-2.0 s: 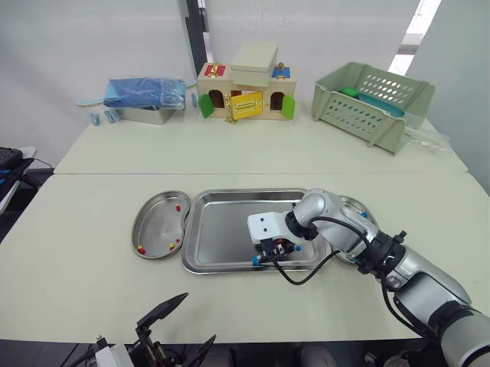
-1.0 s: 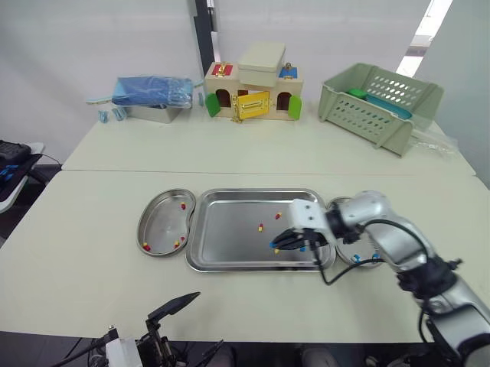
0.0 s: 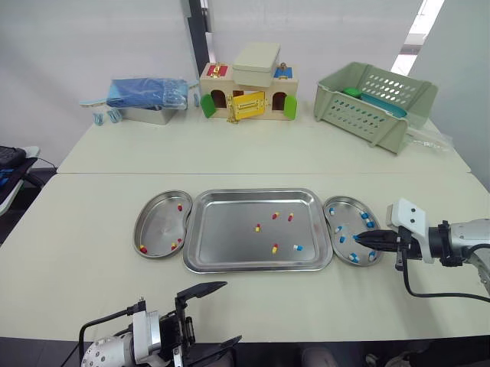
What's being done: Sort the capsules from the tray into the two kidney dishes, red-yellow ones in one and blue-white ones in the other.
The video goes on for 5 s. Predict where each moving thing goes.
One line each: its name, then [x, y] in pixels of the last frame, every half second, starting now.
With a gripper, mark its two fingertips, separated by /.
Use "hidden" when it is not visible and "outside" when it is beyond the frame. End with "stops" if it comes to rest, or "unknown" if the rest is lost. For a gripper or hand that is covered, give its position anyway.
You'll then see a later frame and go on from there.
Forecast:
blue-white capsule: [355, 237] [357, 242] [355, 244] stops
left gripper: [227, 283]/[242, 336] [225, 284]/[242, 336] [188, 270]/[211, 311] [130, 264]/[159, 293] [54, 267]/[87, 286] [56, 249]/[88, 271] [109, 234]/[132, 259] [179, 224]/[191, 250] [249, 213]/[251, 242] [263, 215]/[263, 238] [263, 219]/[263, 235]
right gripper: [356, 236]/[355, 241] [358, 234]/[357, 242] [381, 232]/[377, 253] [405, 234]/[400, 266] [412, 245]/[407, 274] [402, 247]/[397, 278] [386, 254]/[379, 288] [368, 264]/[357, 300] [349, 274]/[334, 313] [345, 276]/[330, 316] [345, 277]/[329, 317]

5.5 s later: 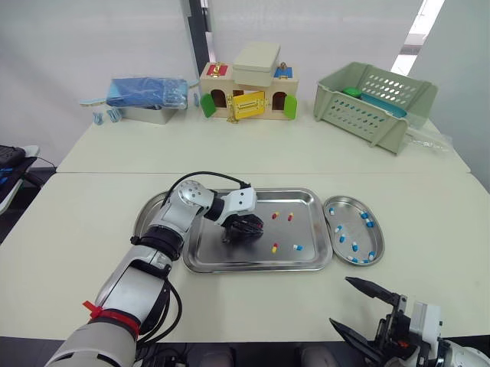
red-yellow capsule: [260, 228] [262, 227] [262, 225] [224, 219] [183, 217] [156, 217] stops
left gripper: [263, 224]/[263, 232] [264, 223]/[264, 230] [265, 221]/[265, 228] [226, 215]/[227, 222] [187, 212]/[192, 220] [163, 211]/[174, 222] [123, 217]/[144, 233] [84, 225]/[114, 244] [51, 236]/[85, 253] [53, 237]/[86, 256] [184, 209]/[198, 240]
right gripper: [345, 278]/[329, 318] [343, 278]/[328, 319] [341, 279]/[326, 320] [334, 276]/[322, 319] [328, 272]/[319, 317] [325, 269]/[318, 313] [350, 260]/[344, 301] [373, 252]/[366, 289] [386, 247]/[379, 280] [390, 247]/[383, 278] [356, 265]/[348, 302]

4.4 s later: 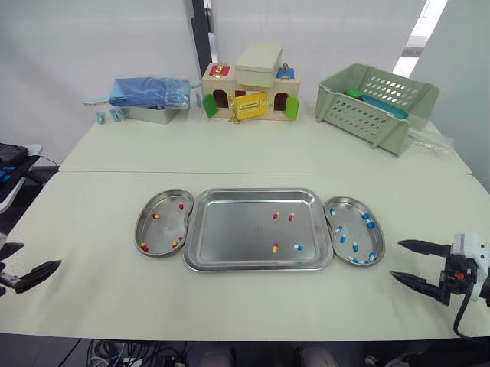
red-yellow capsule: [274, 248] [274, 248] [274, 248] [274, 248] [274, 248] [274, 248] [274, 248] [270, 241] [233, 228] [176, 226] [155, 228]
left gripper: [24, 245]/[62, 261] [166, 207]/[183, 238] [257, 214]/[259, 248] [270, 223]/[269, 253] [281, 232]/[277, 257] [279, 237]/[275, 261] [278, 242]/[275, 257] [273, 237]/[272, 246] [236, 224]/[236, 232] [178, 222]/[183, 228] [158, 220]/[173, 233]
right gripper: [397, 242]/[390, 272] [361, 265]/[354, 303] [339, 265]/[326, 301] [337, 264]/[322, 300] [336, 265]/[319, 299] [335, 269]/[318, 304] [335, 272]/[318, 308] [334, 276]/[318, 314] [328, 277]/[317, 319] [322, 270]/[316, 313] [320, 269]/[315, 312]

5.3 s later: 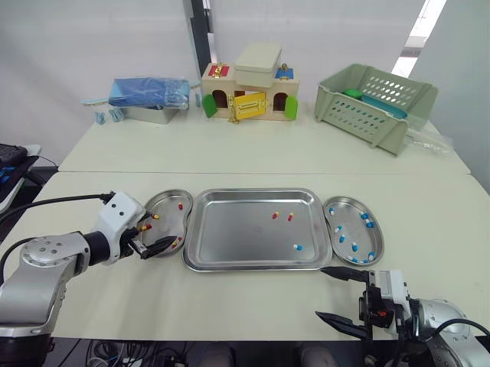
left gripper: [152, 214]/[178, 237] [152, 215]/[177, 237] [51, 242]/[88, 257] [28, 260]/[67, 271] [117, 228]/[148, 245] [206, 196]/[230, 219] [239, 196]/[262, 216] [257, 203]/[283, 219] [262, 206]/[285, 222] [265, 209]/[286, 224] [267, 211]/[281, 219]
right gripper: [320, 269]/[315, 311] [323, 261]/[318, 304] [400, 223]/[387, 250] [412, 216]/[398, 239] [380, 239]/[366, 267] [349, 262]/[334, 296] [342, 266]/[325, 299] [341, 265]/[322, 295] [340, 266]/[320, 297] [339, 267]/[319, 297] [337, 265]/[317, 296]

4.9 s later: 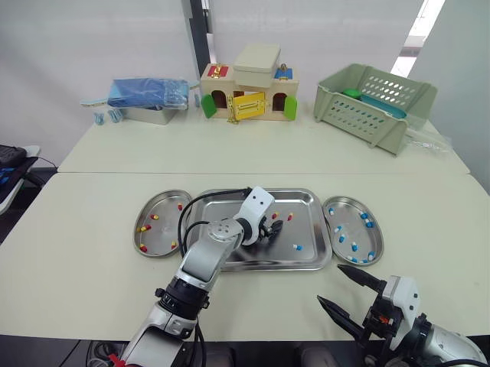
red-yellow capsule: [275, 216] [271, 213] [255, 207] [191, 193] [155, 208] [170, 223] [173, 225] stops
left gripper: [268, 211]/[283, 220] [265, 209]/[275, 216] [251, 205]/[257, 209] [188, 192]/[194, 194] [152, 209]/[158, 210] [140, 211]/[165, 211] [89, 223]/[121, 231] [38, 236]/[77, 252] [33, 248]/[71, 261] [117, 253]/[147, 278] [156, 276]/[180, 315]
right gripper: [337, 265]/[317, 295] [336, 266]/[317, 297] [334, 267]/[316, 301] [325, 270]/[312, 309] [324, 265]/[315, 304] [326, 268]/[318, 306] [365, 248]/[354, 280] [403, 229]/[391, 255] [416, 223]/[403, 247] [398, 216]/[390, 245] [353, 221]/[343, 250]

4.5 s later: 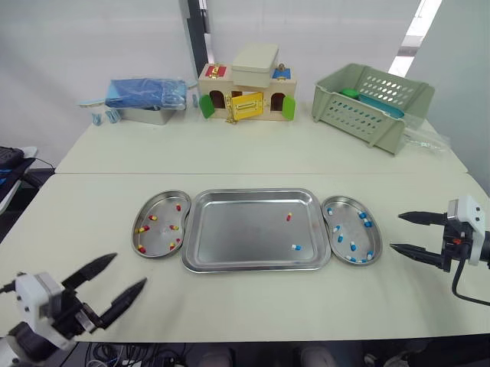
blue-white capsule: [298, 247] [298, 247] [299, 248] [299, 248] [299, 248] [296, 247] [318, 239] [353, 236] [344, 243] stops
left gripper: [117, 253]/[147, 278] [156, 276]/[180, 315] [194, 299]/[214, 352] [192, 299]/[211, 351] [189, 299]/[210, 351] [189, 299]/[209, 351] [201, 297]/[215, 354] [212, 295]/[223, 353] [211, 297]/[221, 355] [211, 292]/[221, 349] [181, 275]/[198, 322]
right gripper: [398, 216]/[390, 245] [353, 221]/[343, 250] [307, 226]/[296, 255] [305, 234]/[297, 255] [302, 242]/[296, 254] [297, 244]/[294, 251] [320, 236]/[318, 242] [354, 234]/[351, 239] [354, 236]/[348, 248] [361, 231]/[347, 256] [387, 219]/[374, 243]

